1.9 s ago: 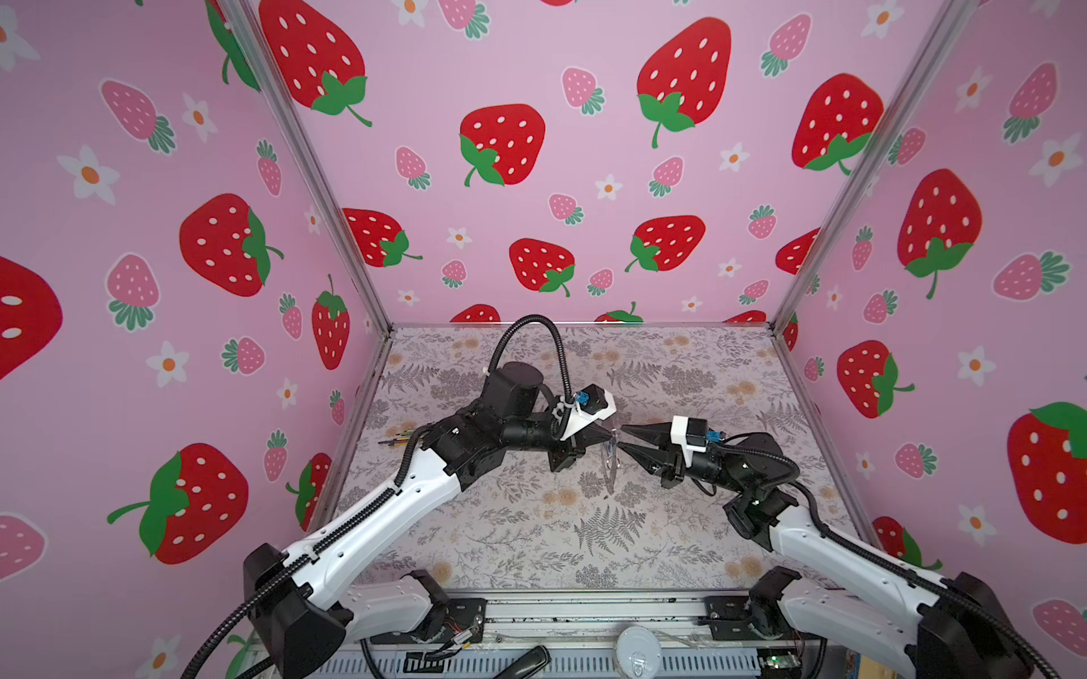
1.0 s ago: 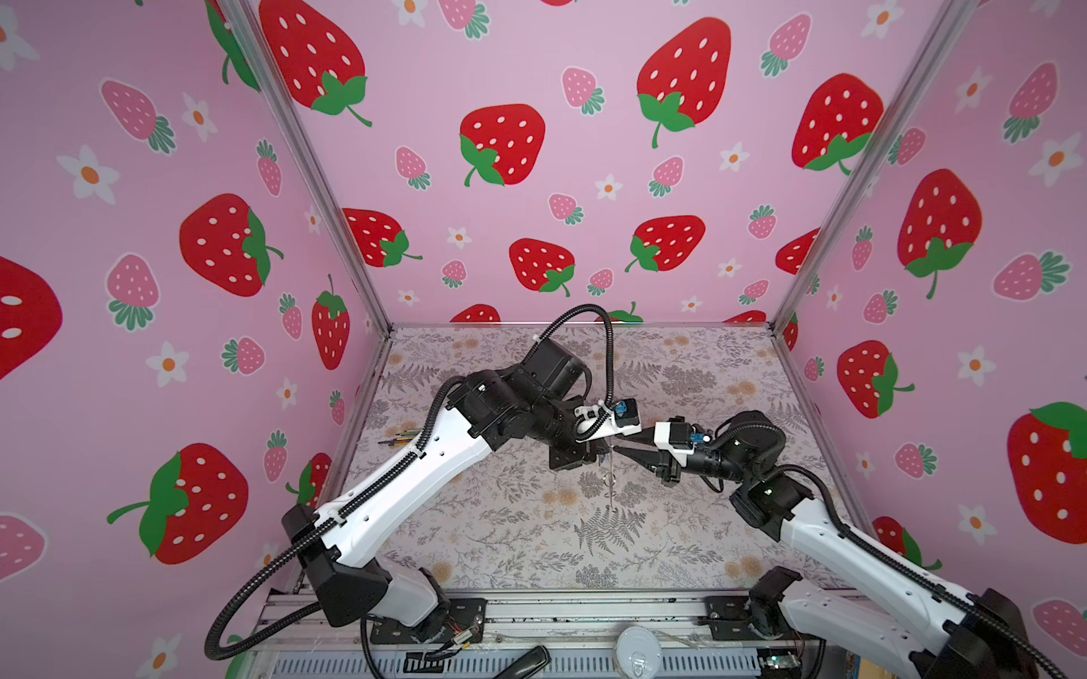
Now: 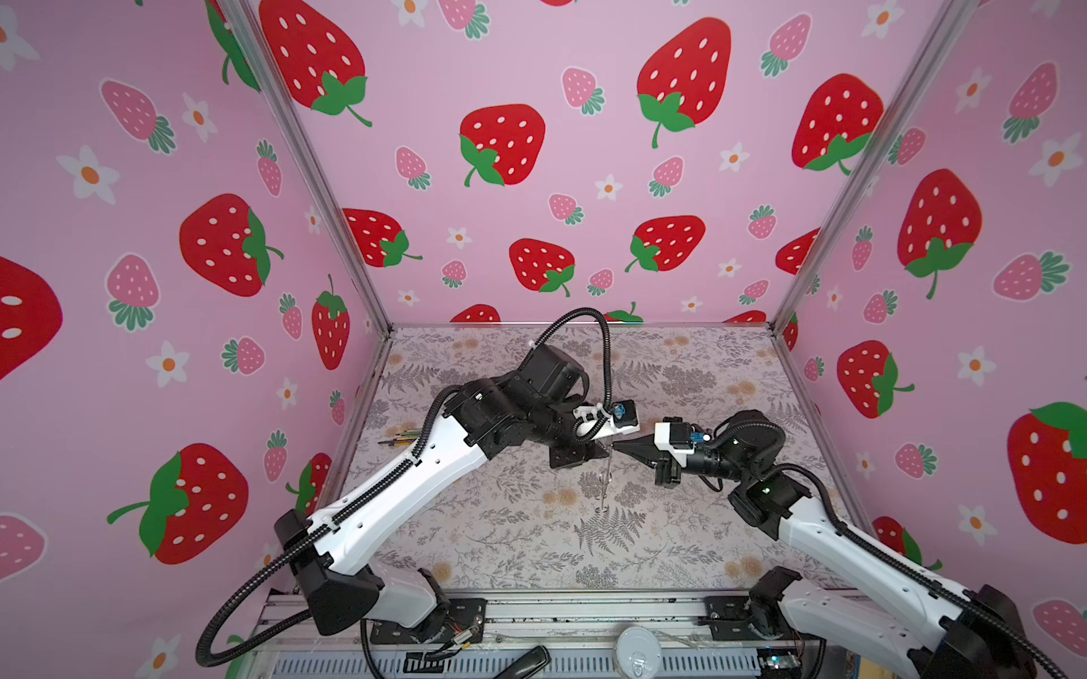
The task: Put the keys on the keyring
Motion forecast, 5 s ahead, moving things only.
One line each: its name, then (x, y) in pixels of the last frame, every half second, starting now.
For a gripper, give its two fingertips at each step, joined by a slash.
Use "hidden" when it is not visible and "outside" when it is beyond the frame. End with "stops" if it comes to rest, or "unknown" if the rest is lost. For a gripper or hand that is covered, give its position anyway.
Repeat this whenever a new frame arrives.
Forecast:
large flat metal keyring: (606, 465) (612, 460) (616, 456) (618, 453) (635, 448) (628, 431) (632, 455) (627, 462) (617, 459) stops
robot's left gripper: (604, 434)/(606, 455) (597, 434)/(603, 457) (613, 431)/(620, 454) (616, 436)/(619, 443) (623, 431)/(624, 433) (614, 415)/(623, 434) (605, 405)/(613, 425) (621, 427)/(624, 441) (622, 434)/(622, 435) (619, 436)/(619, 436) (615, 442)/(615, 443)
robot's right gripper: (614, 445)/(614, 445) (620, 431)/(620, 431) (623, 424)/(623, 424) (628, 420)/(628, 420) (636, 410)/(636, 410) (641, 405)/(641, 405) (634, 419)/(634, 419) (631, 428)/(631, 428) (629, 434)/(632, 422) (628, 431)/(631, 422) (623, 439)/(625, 432)

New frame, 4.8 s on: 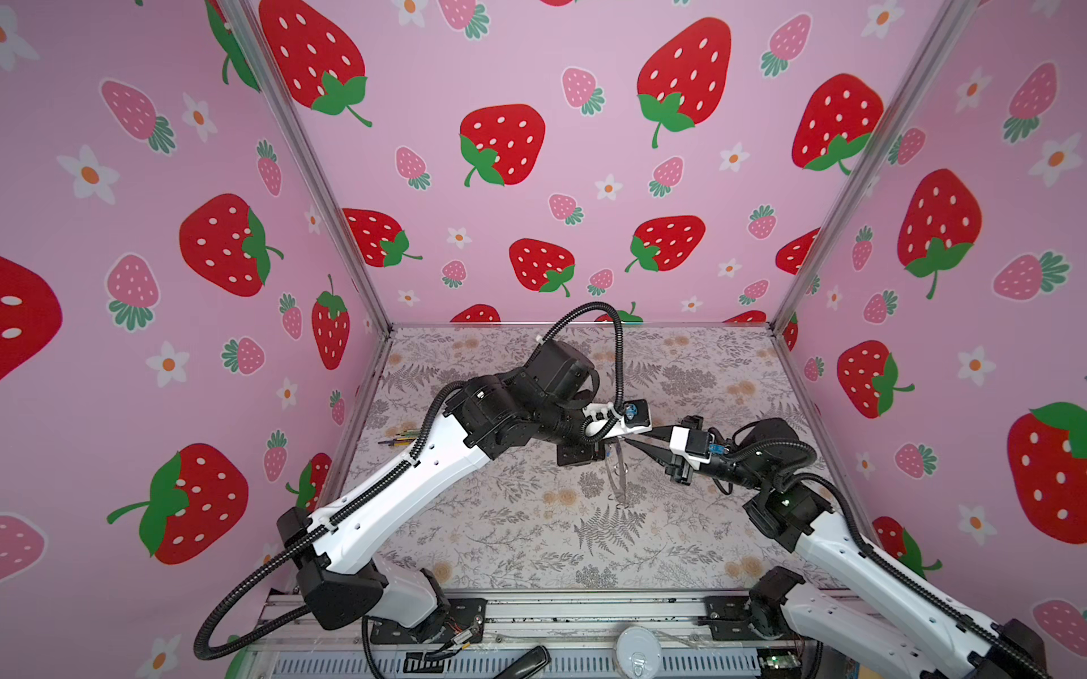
large flat metal keyring: (617, 462) (617, 462) (618, 462) (619, 460) (625, 452) (630, 447) (631, 448) (630, 447) (630, 440) stops
robot's left gripper: (615, 440)/(615, 441) (616, 442)/(616, 443) (614, 425)/(616, 451) (595, 413)/(604, 440) (612, 424)/(620, 445) (622, 425)/(629, 446) (621, 422)/(629, 440) (622, 416)/(630, 435) (623, 419)/(625, 424) (629, 416)/(630, 417) (630, 413)/(630, 414)
robot's right gripper: (626, 438)/(628, 429) (623, 439)/(623, 437) (622, 437)/(622, 437) (630, 426)/(630, 425) (637, 417)/(637, 416) (638, 417)/(638, 417) (640, 413)/(640, 413) (641, 413)/(641, 413) (642, 412)/(642, 412) (644, 398)/(644, 398) (649, 395)/(649, 395)

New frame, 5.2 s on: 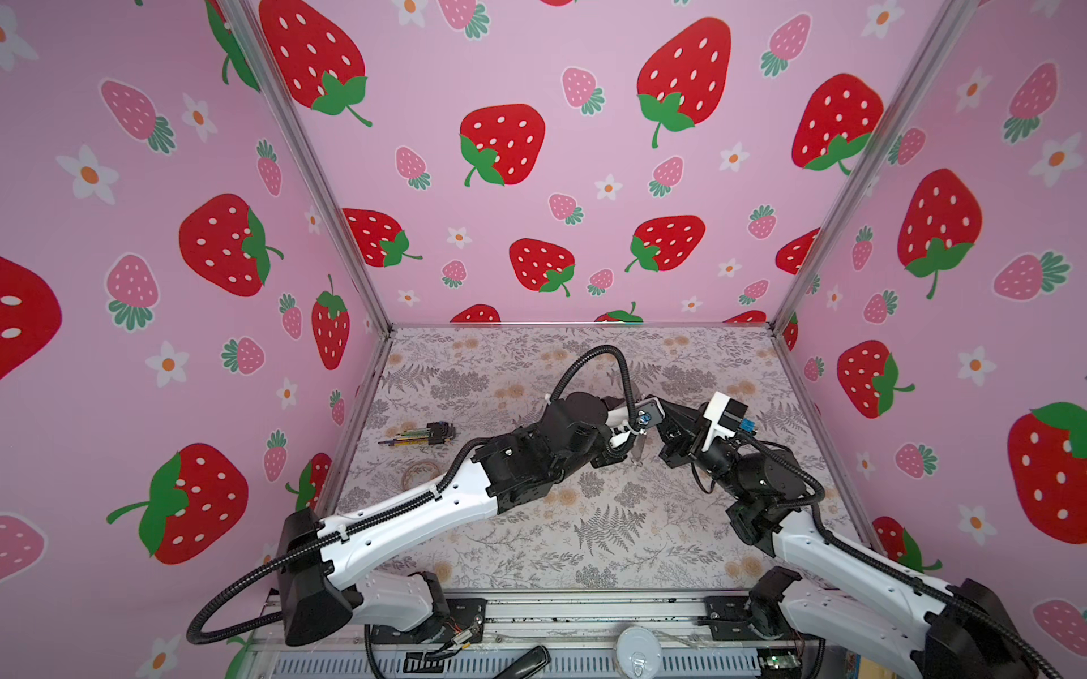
large flat metal keyring: (637, 433) (625, 435) (625, 456) (623, 458) (622, 458) (622, 458) stops
robot's left gripper: (623, 401)/(633, 423) (596, 393)/(607, 412) (621, 417)/(625, 431) (625, 424)/(625, 425) (620, 426)/(620, 427) (619, 440)/(619, 441) (616, 436)/(616, 441) (596, 417)/(604, 444) (615, 425)/(622, 451) (619, 442)/(620, 446) (615, 442)/(617, 450)
robot's right gripper: (648, 398)/(648, 398) (639, 413)/(639, 413) (634, 423)/(634, 423) (632, 427)/(633, 422) (631, 433)/(634, 423) (624, 440)/(625, 432) (619, 439)/(619, 439) (624, 431)/(624, 431) stops

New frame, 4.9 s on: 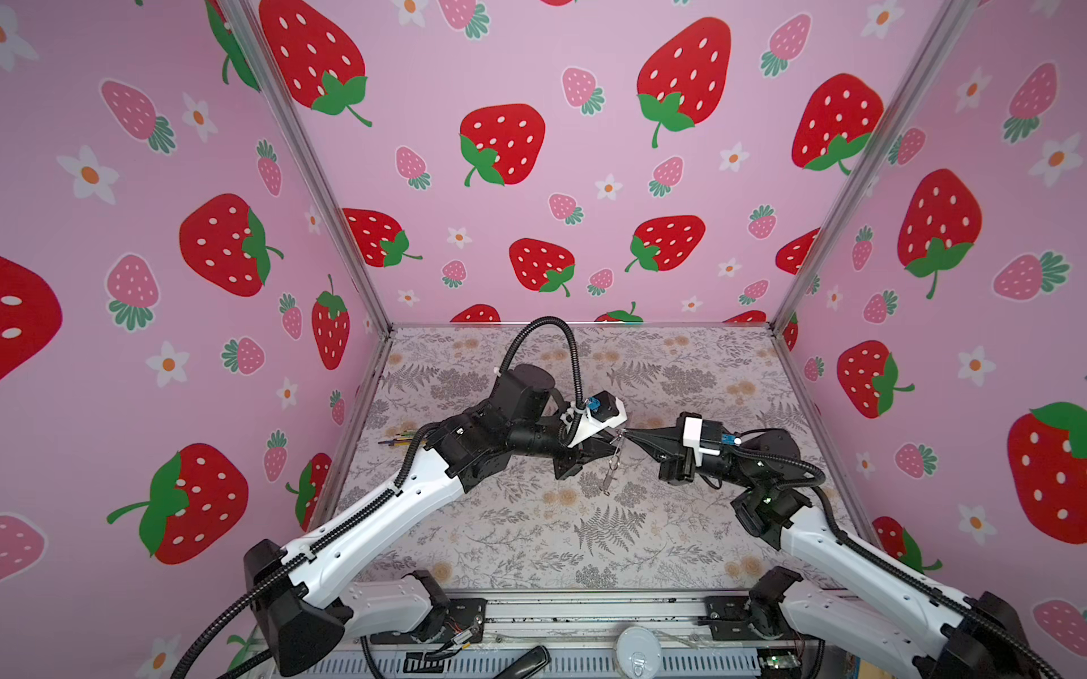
large flat metal keyring: (613, 458) (613, 462) (605, 465) (617, 461) (620, 455) stops
robot's left gripper: (615, 441)/(617, 451) (616, 442)/(619, 451) (613, 437)/(613, 438) (607, 438)/(607, 439) (604, 430)/(604, 431) (610, 431)/(610, 433) (619, 428)/(620, 429) (619, 428)/(619, 430) (621, 434)/(621, 435) stops
robot's right gripper: (626, 432)/(626, 431) (626, 433)/(626, 433) (624, 434)/(624, 434) (626, 433)/(626, 432) (626, 433)/(626, 433) (629, 432)/(629, 432) (632, 431)/(632, 431) (643, 432)/(644, 432) stops

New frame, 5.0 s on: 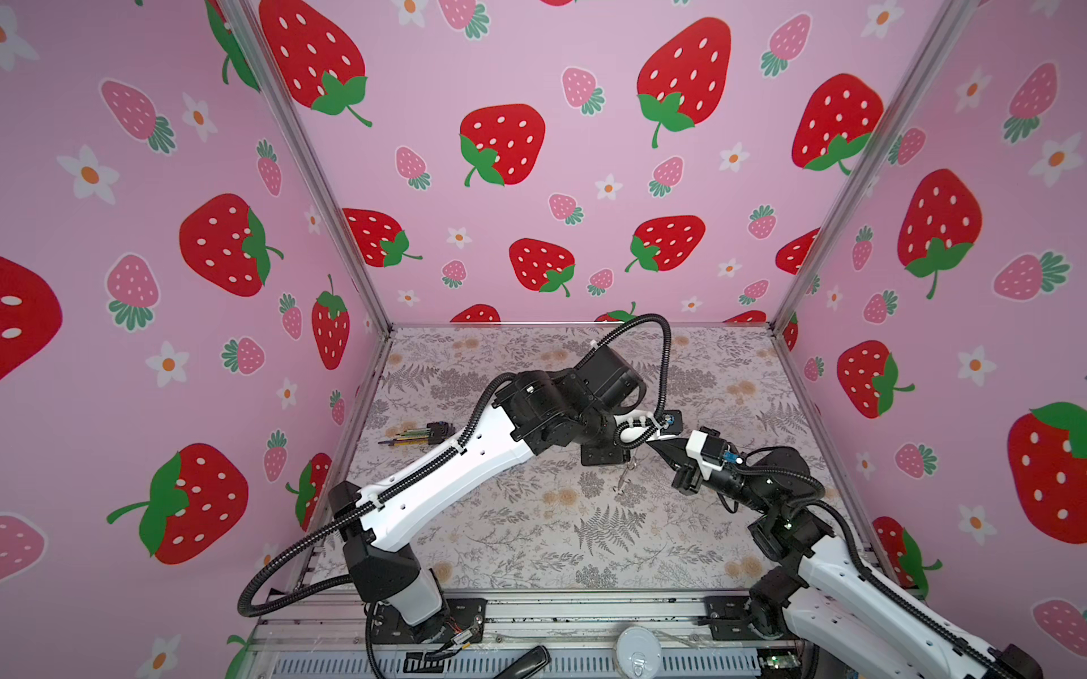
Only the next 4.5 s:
large flat metal keyring: (628, 455) (628, 454) (630, 447) (649, 450) (651, 450) (620, 449) (601, 453) stops
robot's left gripper: (627, 438)/(627, 440) (626, 432)/(626, 433) (629, 425)/(629, 426) (689, 416)/(689, 417) (624, 439)/(625, 440) (583, 452)/(584, 453) (558, 449)/(563, 460) (499, 432)/(517, 446) (439, 422)/(476, 424) (442, 422)/(480, 423)
robot's right gripper: (644, 437)/(644, 436) (640, 437)/(640, 437) (661, 419)/(675, 407) (716, 407)/(745, 403) (705, 416)/(733, 411) (695, 425)/(722, 419) (697, 424)/(723, 419) (711, 416)/(740, 414) (713, 424)/(756, 422) (703, 417)/(743, 412)

